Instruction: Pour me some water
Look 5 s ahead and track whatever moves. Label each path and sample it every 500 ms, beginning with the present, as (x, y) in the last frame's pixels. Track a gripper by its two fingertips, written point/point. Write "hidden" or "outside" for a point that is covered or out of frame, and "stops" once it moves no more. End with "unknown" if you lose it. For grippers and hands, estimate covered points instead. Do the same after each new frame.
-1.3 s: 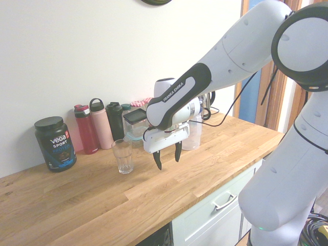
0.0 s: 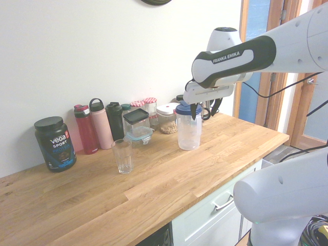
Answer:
clear pitcher with blue lid: (189, 126) (189, 126) (189, 126) (189, 126) (186, 127) (179, 113) (155, 118) (146, 130) (152, 129) (152, 131) (150, 132)
robot gripper: (194, 120)/(212, 116) (191, 128)/(207, 124) (190, 127)/(204, 123) (191, 126)/(201, 122) (193, 127)/(198, 124) (189, 110)/(192, 108) (168, 111)/(170, 108) (158, 119)/(160, 117) (159, 116)/(161, 114) (156, 119)/(158, 117) (152, 121)/(154, 119)

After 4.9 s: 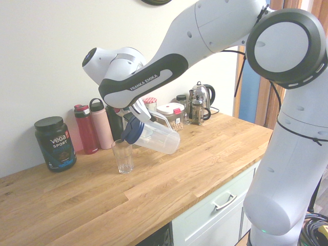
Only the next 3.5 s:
clear pitcher with blue lid: (151, 133) (148, 131) (147, 129) (156, 122) (171, 113) (181, 109) (184, 114) (181, 124)
robot gripper: (154, 122)/(155, 120) (149, 120)/(151, 118) (148, 118)/(150, 116) (159, 112)/(162, 110) (179, 103)/(182, 101) (190, 103)/(193, 101) (192, 114)/(195, 111) (188, 124)/(192, 121)

